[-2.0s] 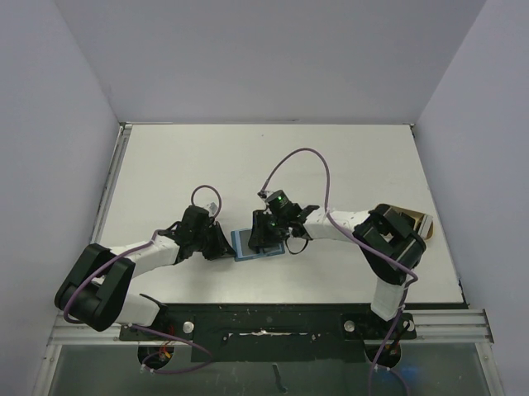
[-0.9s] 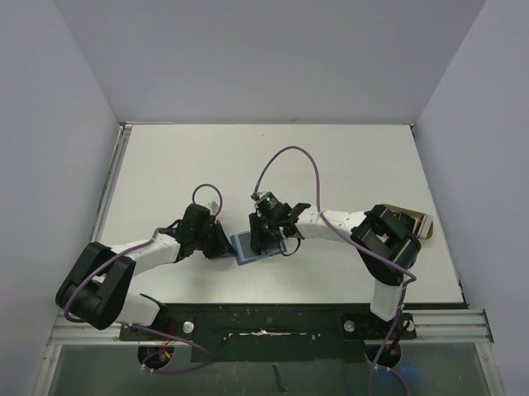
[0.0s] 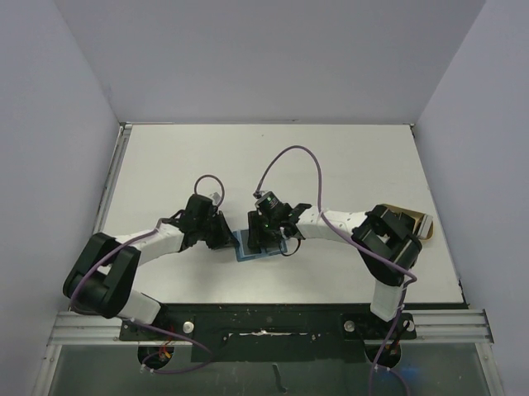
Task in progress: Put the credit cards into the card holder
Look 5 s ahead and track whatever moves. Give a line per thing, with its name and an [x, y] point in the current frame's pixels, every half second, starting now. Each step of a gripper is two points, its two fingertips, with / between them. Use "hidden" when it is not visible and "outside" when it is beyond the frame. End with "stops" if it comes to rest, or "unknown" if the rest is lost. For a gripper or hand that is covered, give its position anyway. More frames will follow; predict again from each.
left gripper: [239, 243]/[236, 246] [242, 234]/[227, 240] [242, 227]/[226, 232] [240, 229]/[224, 235] stops
right gripper: [249, 246]/[257, 251] [264, 234]/[272, 235] [314, 210]/[323, 212] [356, 219]/[364, 221] [399, 228]/[405, 231] [400, 229]/[407, 232] [399, 229]/[407, 232] [399, 229]/[407, 232] [399, 229]/[406, 232] [400, 229]/[405, 231] [400, 225]/[402, 226]

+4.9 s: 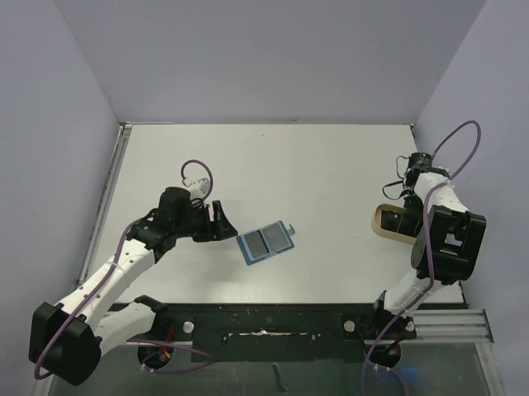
blue card holder: [265, 243] [265, 243] [265, 243] [265, 243] [265, 243] [265, 243] [265, 243] [265, 243] [265, 243] [256, 249] [248, 253]
black credit card: hidden [393, 205] [330, 201] [288, 203] [262, 210] [255, 214] [253, 231] [252, 240] [251, 243] [249, 245] [245, 247]
left gripper: [238, 233]/[222, 239] [238, 233]/[224, 238] [246, 222]/[237, 229] [250, 217]/[243, 223] [250, 216]/[246, 222] [250, 218]/[248, 222] [247, 232]/[246, 235] [247, 241]/[245, 243] [247, 243]/[245, 246] [245, 244]/[243, 247] [242, 246]/[240, 248]
right gripper: [401, 229]/[403, 229] [393, 200]/[395, 201] [333, 197]/[335, 199] [294, 200]/[295, 203] [269, 206]/[270, 209] [264, 211]/[266, 215] [277, 217]/[283, 222] [286, 224]/[293, 226] [288, 229]/[295, 229] [279, 238]/[283, 239] [272, 248]/[276, 248]

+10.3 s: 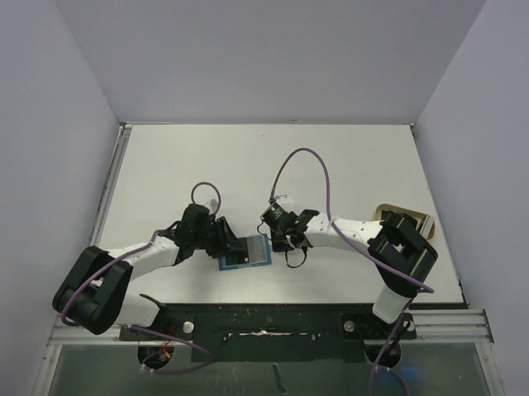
black credit card: [237, 252] [245, 251] [249, 250] [247, 251] [246, 252] [246, 251] [249, 251] [252, 251] stops
left gripper: [242, 247]/[231, 252] [254, 248]/[243, 253] [258, 248]/[246, 252] [255, 246]/[245, 251] [253, 246]/[244, 251] [254, 245]/[243, 250] [256, 243]/[245, 249] [256, 241]/[243, 248] [239, 239]/[226, 247] [229, 236]/[216, 245] [236, 233]/[226, 242]

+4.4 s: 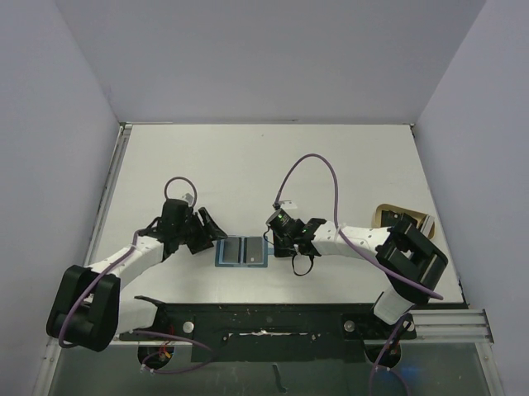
blue card holder: [241, 252] [242, 252] [243, 252] [240, 252] [238, 252] [241, 253] [246, 254] [254, 253] [260, 251] stops
left gripper: [227, 237]/[213, 246] [234, 234]/[223, 243] [241, 231]/[233, 240] [244, 235]/[235, 244] [229, 238]/[217, 248] [228, 241]/[215, 253] [233, 244]/[222, 258] [246, 242]/[237, 254] [258, 239]/[252, 248] [261, 241]/[255, 248] [260, 243]/[253, 248]

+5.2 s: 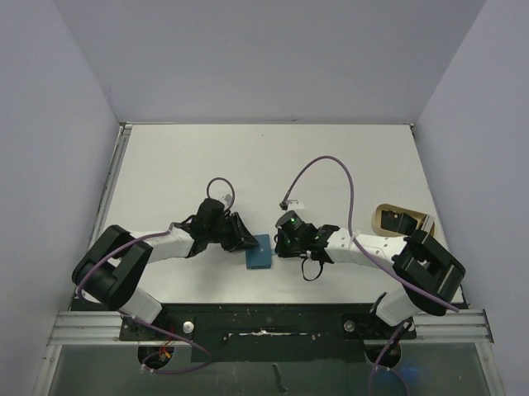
left gripper: [260, 244]/[252, 247] [260, 244]/[252, 247] [254, 247]/[246, 250] [250, 249]/[241, 253] [249, 251]/[241, 254] [250, 249]/[243, 252] [251, 246]/[246, 249] stops
right gripper: [275, 251]/[277, 252] [265, 248]/[268, 250] [263, 248]/[266, 250] [261, 248]/[264, 251] [258, 249]/[263, 251] [260, 247]/[264, 250] [263, 246]/[266, 248] [259, 245]/[262, 248] stops

